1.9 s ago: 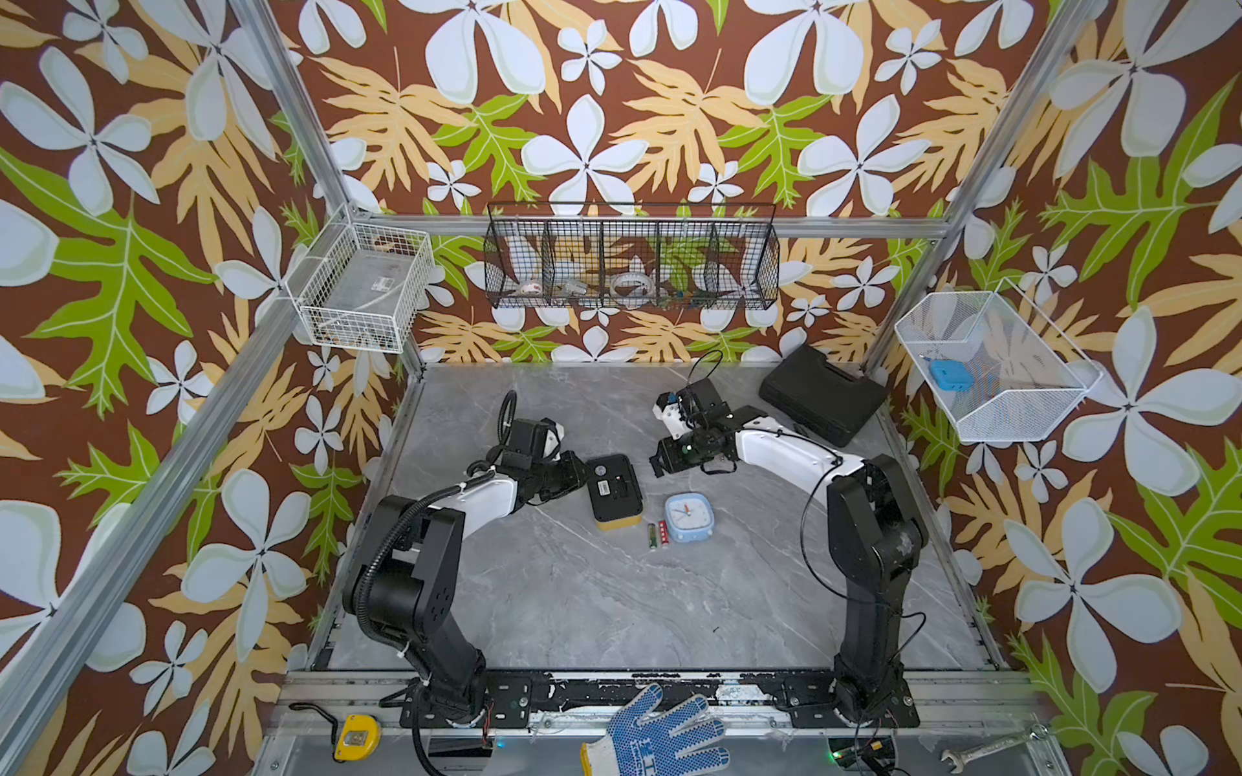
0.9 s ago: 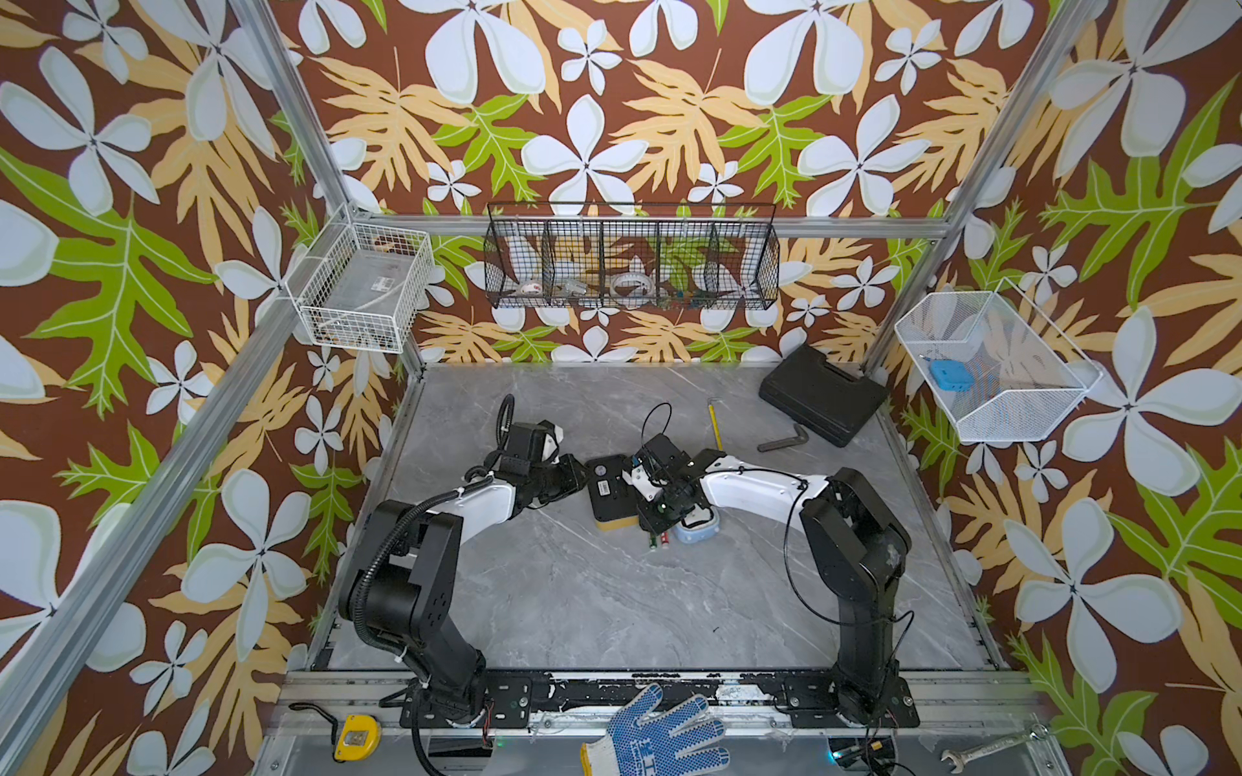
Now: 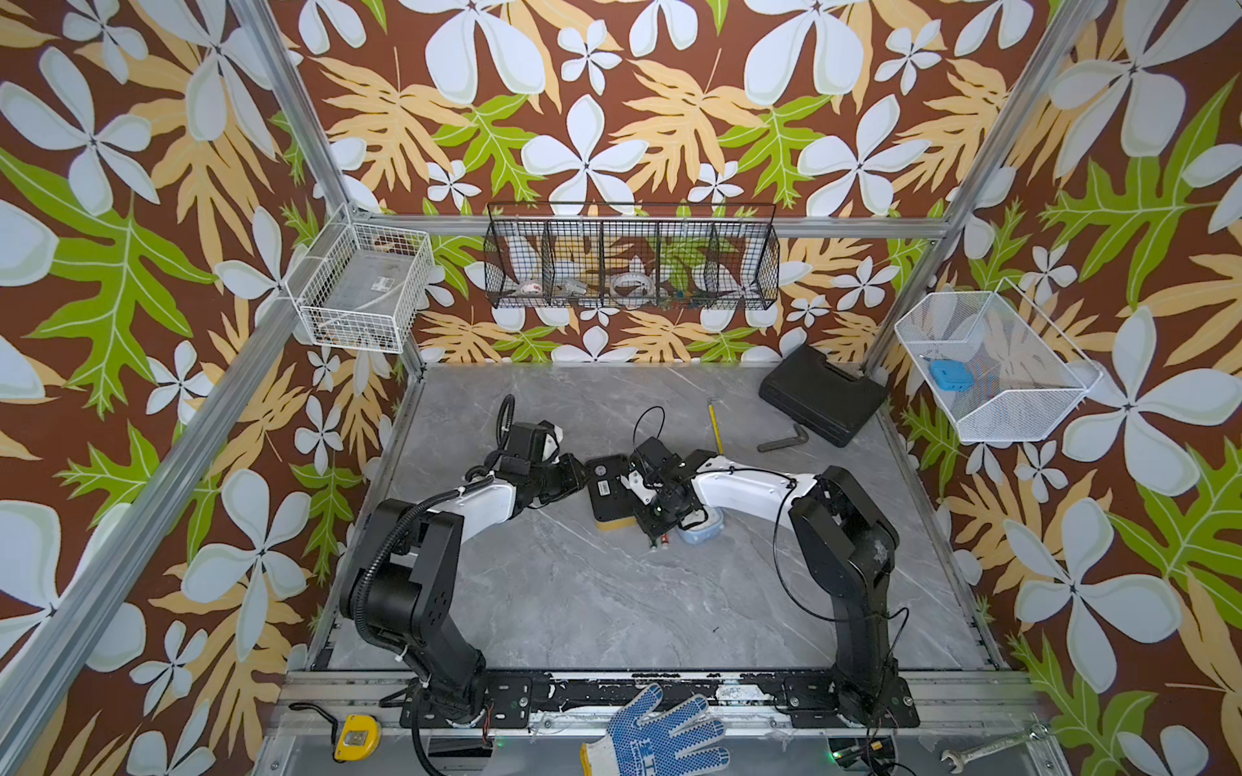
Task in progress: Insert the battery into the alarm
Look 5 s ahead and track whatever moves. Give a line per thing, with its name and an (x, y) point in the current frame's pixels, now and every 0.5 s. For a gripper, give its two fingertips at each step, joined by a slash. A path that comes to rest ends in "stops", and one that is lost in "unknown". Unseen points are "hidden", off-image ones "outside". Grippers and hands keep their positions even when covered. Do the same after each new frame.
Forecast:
green battery: (652, 533) (654, 533) (650, 497) (633, 442) (633, 442) (633, 442) (630, 431) (640, 436) stops
robot's left gripper: (586, 479)/(593, 475) (586, 476)/(593, 472) (593, 472)/(602, 468) (617, 452)/(629, 451) (626, 446)/(638, 445) (632, 447)/(637, 446) (632, 435)/(636, 436) (636, 431)/(641, 436) (646, 444)/(650, 449) stops
robot's right gripper: (644, 531)/(654, 525) (648, 530)/(653, 527) (650, 493)/(655, 491) (629, 431)/(633, 431) (627, 430)/(632, 430) (626, 429)/(630, 429) (633, 417)/(647, 417) (654, 442)/(667, 440) (650, 440)/(660, 440) stops

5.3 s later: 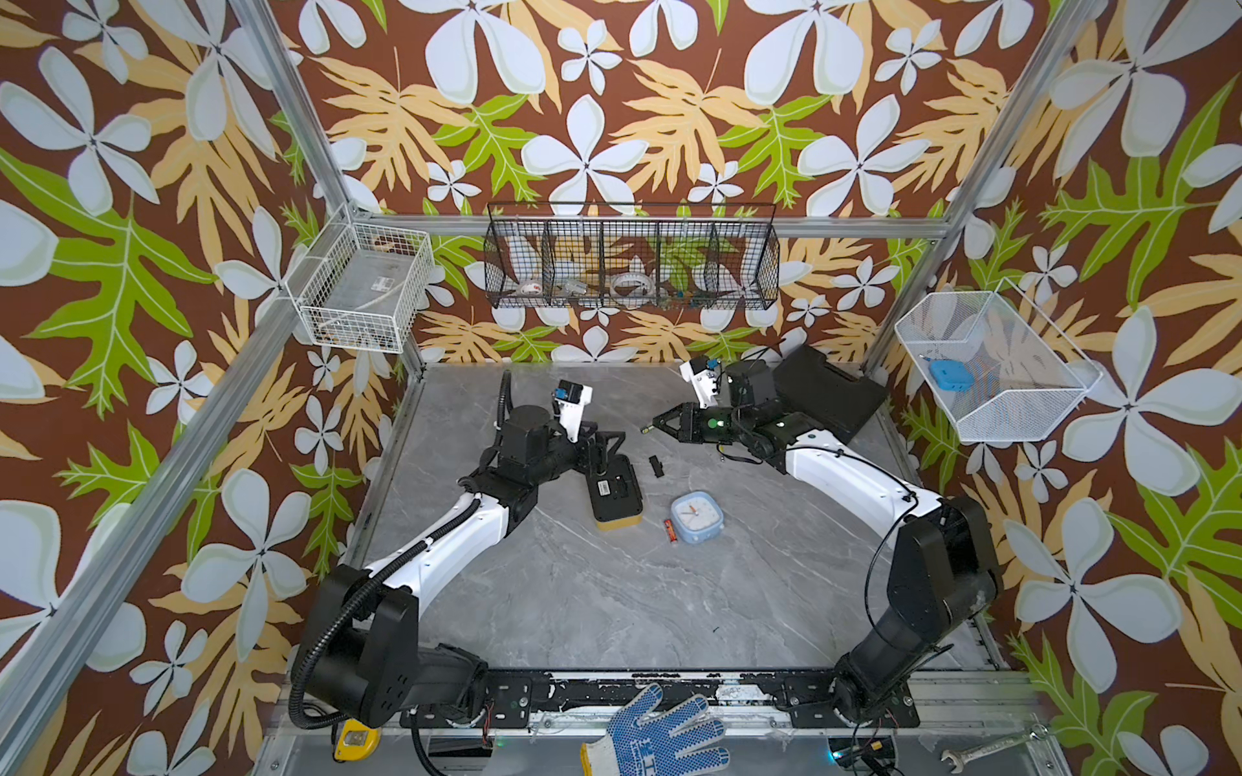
green battery: (648, 427) (639, 394) (639, 398) (635, 399) (631, 400) (619, 416) (613, 452) (612, 473) (611, 480) stops
robot's left gripper: (599, 427)/(624, 436) (630, 409)/(629, 391) (628, 401)/(622, 384) (629, 394)/(626, 387) (628, 393)/(627, 388) (619, 401)/(622, 398) (614, 451)/(619, 450) (614, 457)/(619, 457) (614, 459)/(619, 459) (611, 466)/(616, 466) (609, 473)/(615, 473)
robot's right gripper: (654, 422)/(658, 422) (645, 393)/(649, 393) (647, 396)/(650, 395) (638, 400)/(641, 399) (634, 405)/(642, 402) (659, 418)/(682, 408) (663, 454)/(685, 444) (646, 502)/(662, 483) (642, 503)/(656, 486) (637, 508)/(650, 490) (655, 502)/(672, 486)

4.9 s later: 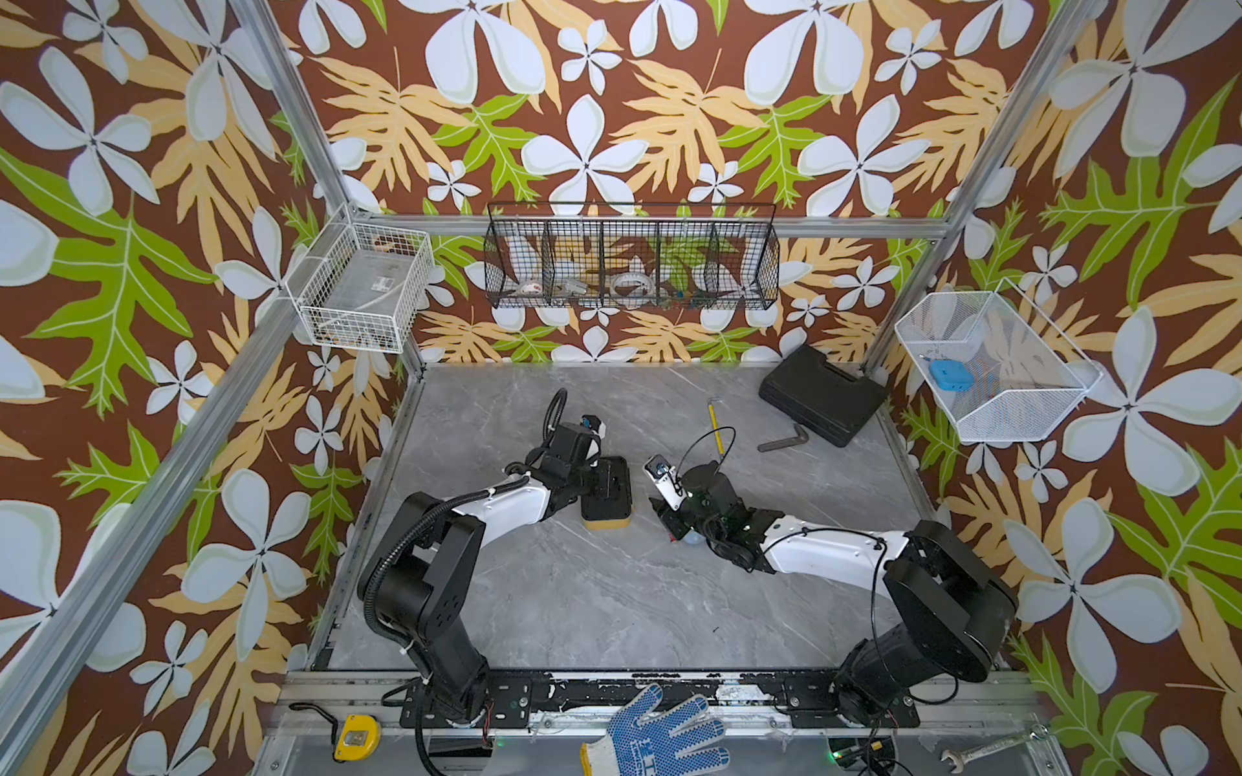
robot's left gripper: (607, 474)/(613, 475) (614, 471)/(620, 472) (611, 475)/(616, 476) (606, 481)/(617, 482) (594, 452)/(620, 454) (577, 481)/(594, 480) (583, 494)/(593, 493) (576, 485)/(586, 484) (575, 490)/(582, 489) (563, 468)/(580, 465) (566, 492)/(578, 490)
robot's right gripper: (652, 500)/(668, 483) (664, 506)/(682, 491) (670, 509)/(688, 494) (670, 504)/(689, 490) (650, 485)/(669, 470) (613, 474)/(622, 465) (610, 484)/(618, 479) (607, 482)/(610, 480) (602, 480)/(604, 478) (605, 471)/(610, 468) (600, 472)/(608, 467)

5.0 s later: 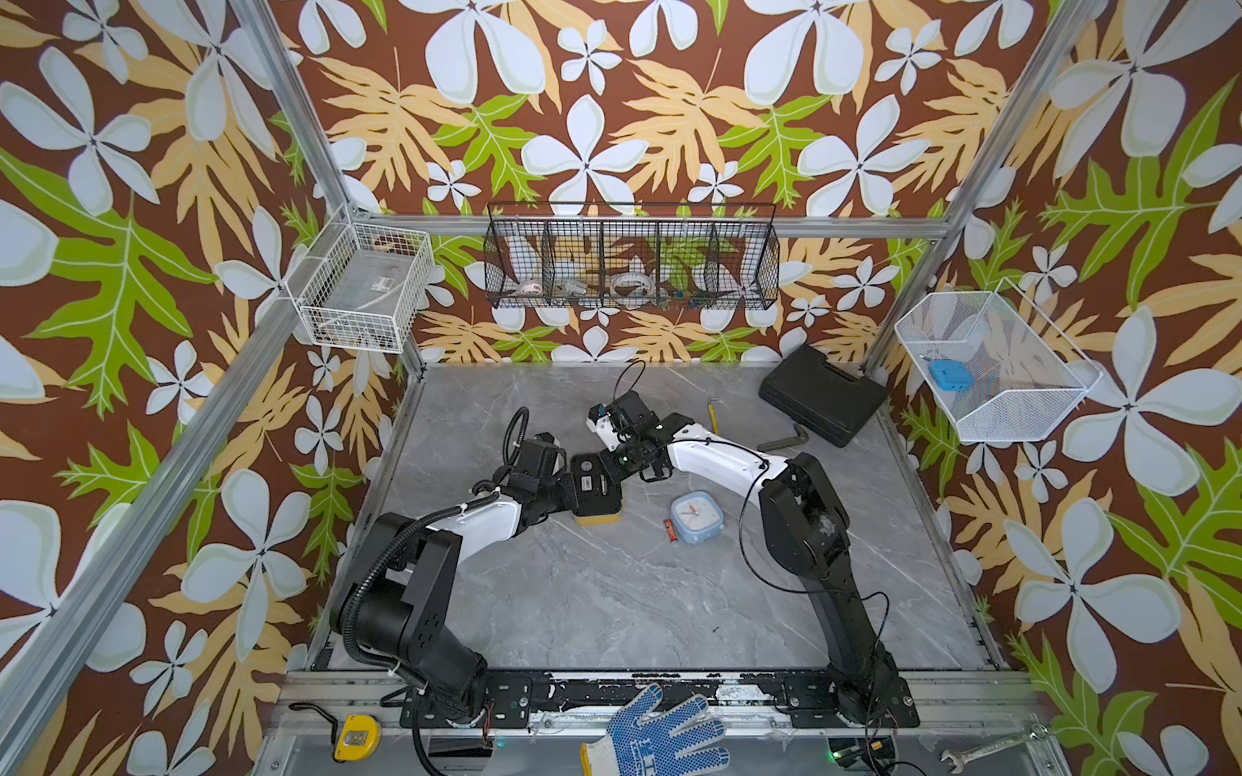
robot's left gripper: (566, 492)/(578, 490) (572, 491)/(579, 490) (576, 491)/(580, 490) (577, 491)/(579, 490) (577, 494)/(580, 493) (576, 497)/(580, 496) (576, 499)/(579, 498) (575, 499)/(581, 496) (569, 509)/(587, 504) (576, 520)/(593, 515) (580, 521)/(596, 517)
robot's right gripper: (600, 472)/(608, 467) (599, 471)/(603, 468) (600, 472)/(605, 469) (598, 464)/(608, 458) (610, 481)/(616, 477) (610, 486)/(611, 485) (609, 486)/(612, 484) (634, 444)/(644, 440) (660, 456)/(671, 453) (657, 463)/(665, 460) (656, 466)/(665, 464)

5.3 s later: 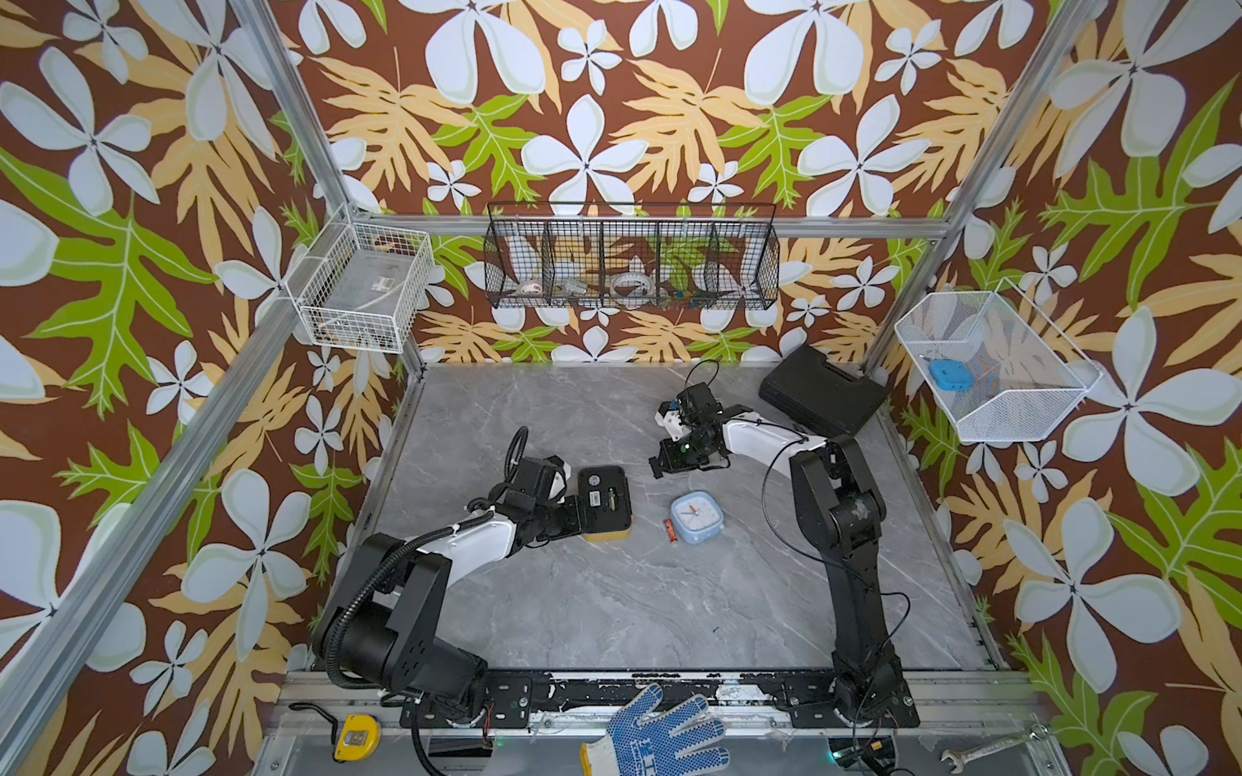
robot's left gripper: (581, 521)/(596, 517) (582, 519)/(597, 516) (586, 516)/(601, 513) (595, 518)/(610, 514) (600, 505)/(615, 502) (587, 496)/(603, 492) (590, 498)/(605, 494) (591, 500)/(605, 495) (589, 485)/(607, 479) (609, 462)/(626, 458) (616, 467)/(633, 463)
robot's right gripper: (657, 468)/(664, 467) (656, 466)/(659, 465) (658, 465)/(659, 465) (659, 461)/(660, 461) (642, 476)/(644, 475) (635, 483)/(636, 483) (633, 488)/(634, 488) (633, 490)/(634, 490) (635, 483)/(636, 483) (656, 472)/(657, 472) (663, 472)/(664, 472)

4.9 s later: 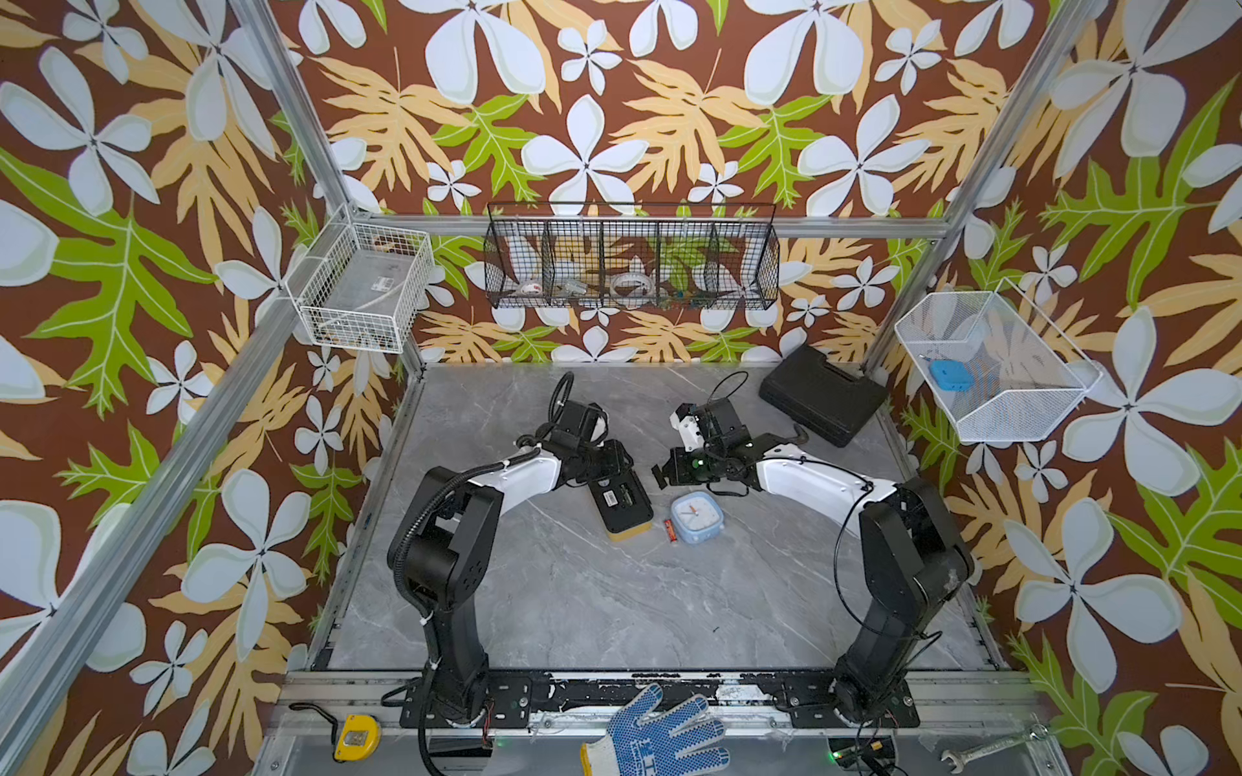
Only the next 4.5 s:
robot's left gripper: (616, 467)/(633, 463) (615, 464)/(632, 459) (611, 444)/(628, 440) (586, 462)/(606, 455) (589, 480)/(606, 471) (590, 481)/(606, 472) (585, 484)/(602, 474) (583, 492)/(600, 482) (584, 496)/(599, 488) (588, 499)/(598, 493)
robot's right gripper: (663, 471)/(664, 471) (661, 470)/(662, 470) (656, 467)/(657, 467) (638, 470)/(640, 470) (631, 476)/(632, 475) stops

